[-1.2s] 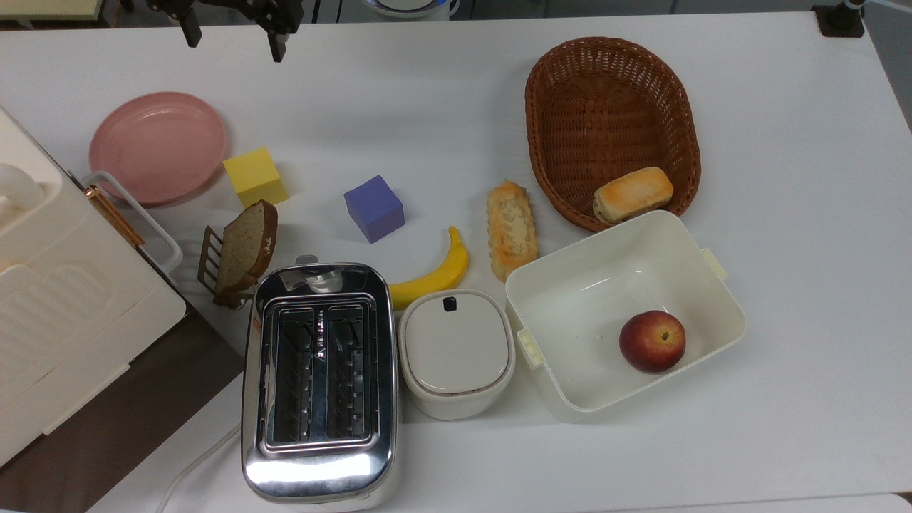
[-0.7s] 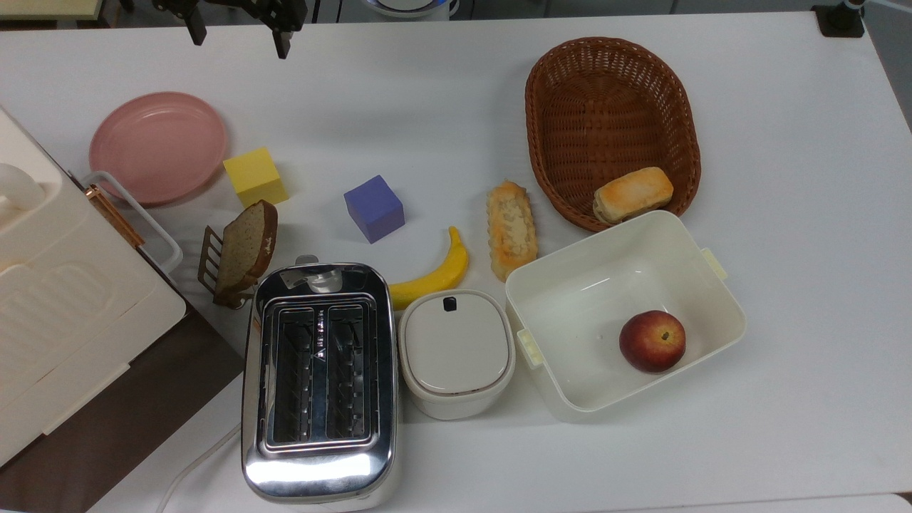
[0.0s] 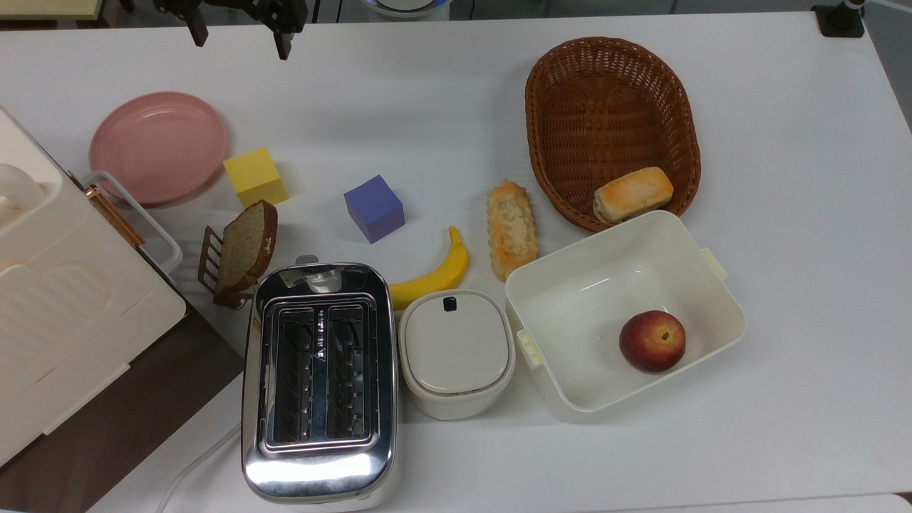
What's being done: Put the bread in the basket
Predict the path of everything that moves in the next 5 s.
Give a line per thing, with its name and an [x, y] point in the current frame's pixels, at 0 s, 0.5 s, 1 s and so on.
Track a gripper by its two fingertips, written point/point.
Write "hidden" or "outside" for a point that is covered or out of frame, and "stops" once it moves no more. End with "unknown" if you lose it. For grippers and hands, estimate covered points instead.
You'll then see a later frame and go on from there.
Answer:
long striped bread: [512, 231] [512, 231] [512, 231] [512, 231] [512, 231] [512, 231] [512, 231] [515, 231] [491, 215] [459, 169] [503, 118]
gripper: [207, 43]/[283, 55] [302, 87]/[371, 90] [383, 129]/[446, 141] [452, 149]/[516, 158] [462, 204]/[523, 214] [474, 225]/[534, 237] [486, 226]/[546, 236] [497, 233]/[535, 240] [498, 238]/[518, 242] [444, 165]/[460, 169] [499, 121]/[516, 123]

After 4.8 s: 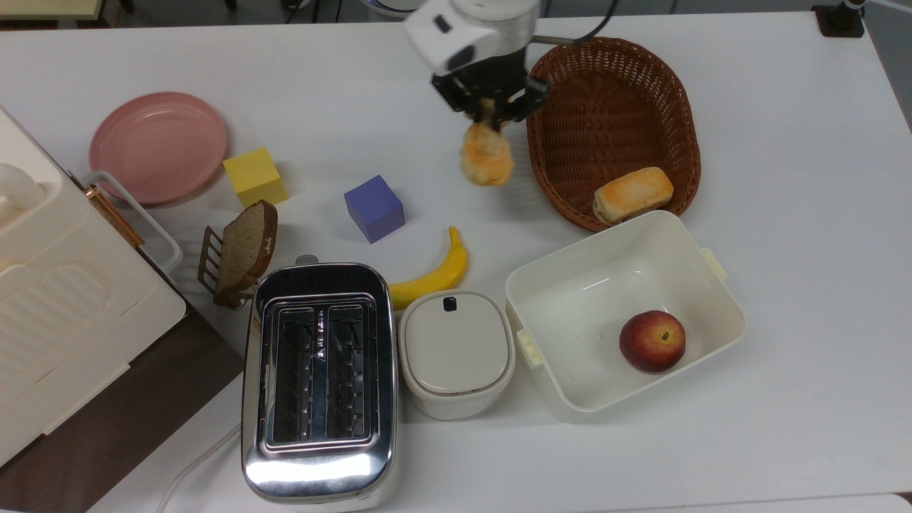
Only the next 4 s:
long striped bread: [489, 128] [529, 99] [561, 73] [574, 83] [603, 82] [610, 78] stops
gripper: [478, 130]/[494, 133] [522, 103]/[537, 104] [554, 72]/[567, 71] [561, 68]/[586, 64] [551, 67]/[603, 59] [515, 73]/[577, 77] [296, 60]/[371, 81] [231, 33]/[304, 53] [258, 38]/[333, 53]

